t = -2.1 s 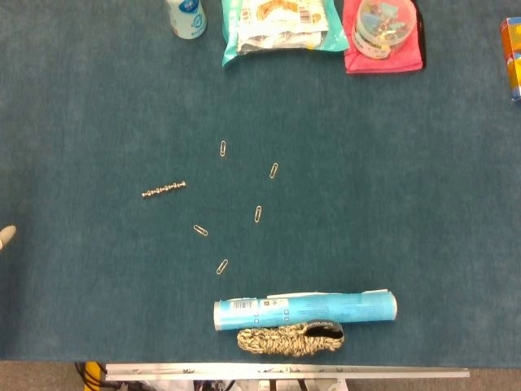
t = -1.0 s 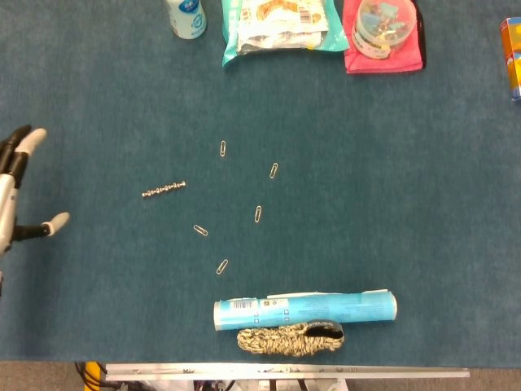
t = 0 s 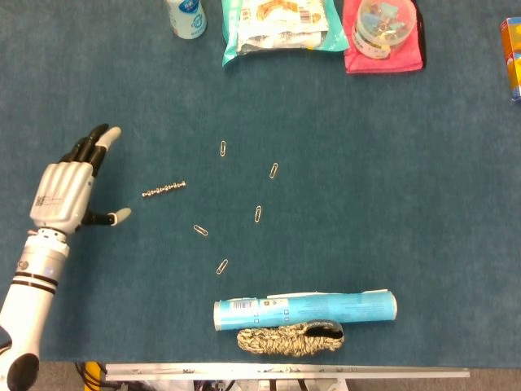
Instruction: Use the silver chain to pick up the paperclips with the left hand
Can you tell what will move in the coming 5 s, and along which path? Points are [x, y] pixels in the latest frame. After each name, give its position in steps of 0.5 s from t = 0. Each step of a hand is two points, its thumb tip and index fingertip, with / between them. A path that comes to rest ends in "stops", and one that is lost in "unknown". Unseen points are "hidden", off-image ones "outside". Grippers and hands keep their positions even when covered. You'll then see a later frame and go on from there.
silver bead chain: [164, 189] [164, 189] [164, 189] [164, 189] [164, 189] [158, 185] [156, 181] stops
left robot hand: [129, 210]/[119, 129] [138, 208]/[129, 128] [148, 204]/[138, 125] [160, 202]/[148, 124] [162, 200]/[151, 124] [152, 190]/[137, 115] [150, 187]/[136, 110] [152, 192]/[148, 131] [151, 190]/[155, 152] [151, 193]/[155, 161] [153, 201]/[155, 163]

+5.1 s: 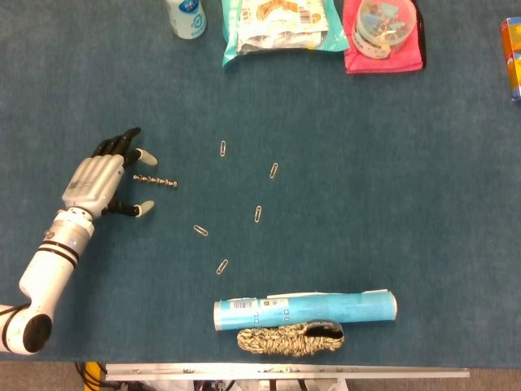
left robot hand: [153, 203]/[155, 163] [154, 202]/[155, 170] [151, 196]/[152, 173] [147, 190]/[150, 174] [145, 186]/[148, 176] [144, 185]/[146, 177] [143, 186]/[145, 178] [140, 185]/[142, 178] [141, 183]/[141, 177] [140, 181]/[140, 175] [143, 174]/[142, 168]

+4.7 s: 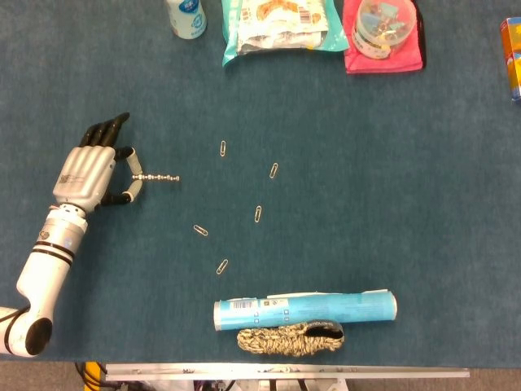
silver bead chain: [155, 178] [161, 168] [173, 156] [183, 152] [195, 149] [201, 148] [210, 151] [228, 162] [236, 168] [244, 168] [256, 172]
silver paperclip: [223, 148] [223, 148] [223, 148] [223, 148] [223, 148] [224, 148] [229, 151] [245, 160] [250, 165] [259, 166] [271, 169]
left robot hand: [139, 180]/[139, 174] [145, 170]/[144, 165] [157, 158]/[156, 152] [167, 153]/[166, 148] [179, 151]/[179, 145] [185, 150]/[184, 144] [194, 152]/[193, 147] [213, 165]/[212, 160] [222, 170]/[222, 164] [231, 170]/[230, 164] [243, 173]/[242, 168]

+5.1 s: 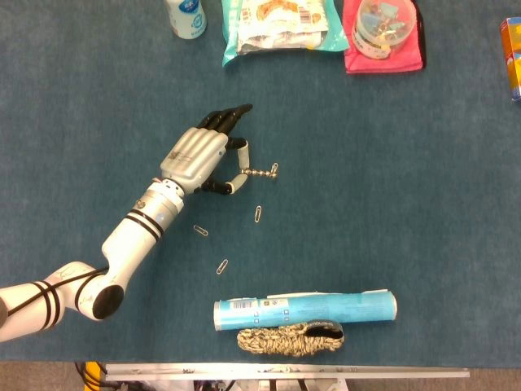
silver bead chain: [259, 173] [256, 173] [252, 176] [245, 190] [247, 205] [241, 209] [233, 205] [188, 177] [142, 162] stops
silver paperclip: [274, 170] [270, 170] [267, 173] [261, 187] [261, 204] [257, 207] [250, 203] [205, 173] [159, 156] [165, 160] [165, 160]
silver paperclip: [274, 170] [272, 171] [269, 174] [263, 187] [264, 204] [260, 208] [253, 203] [208, 174] [162, 156] [167, 160] [167, 160]
silver paperclip: [258, 213] [258, 213] [258, 213] [258, 213] [258, 213] [256, 214] [249, 209] [205, 180] [161, 161] [166, 163] [166, 163]
left robot hand: [246, 174]/[245, 169] [243, 174]/[242, 168] [238, 178]/[238, 172] [230, 191]/[230, 186] [231, 207]/[231, 201] [225, 211]/[225, 205] [218, 208]/[217, 201] [174, 181]/[171, 174] [127, 168]/[125, 162] [107, 161]/[109, 129] [30, 165]/[28, 131]

